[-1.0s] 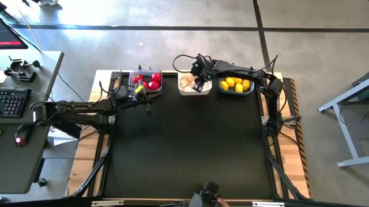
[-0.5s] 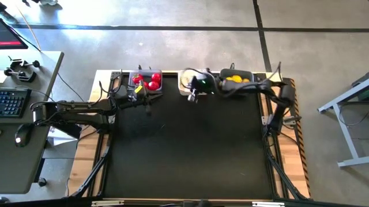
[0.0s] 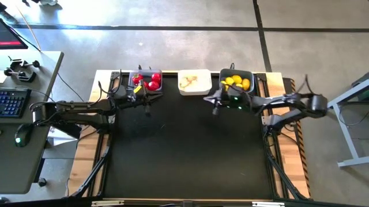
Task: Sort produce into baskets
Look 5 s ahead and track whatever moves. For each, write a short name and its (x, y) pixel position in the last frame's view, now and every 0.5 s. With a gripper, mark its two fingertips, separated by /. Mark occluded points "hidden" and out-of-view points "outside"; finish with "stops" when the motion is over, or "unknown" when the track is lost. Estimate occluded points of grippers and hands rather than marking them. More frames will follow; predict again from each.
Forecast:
left gripper: (163, 93)/(163, 94) (160, 94)/(160, 95) (152, 95)/(152, 96) (148, 101)/(148, 102) (145, 104)/(145, 105) stops
right gripper: (203, 99)/(203, 98) (219, 100)/(219, 99) (225, 100)/(225, 99) (229, 100)/(229, 98) (233, 99)/(233, 98) stops

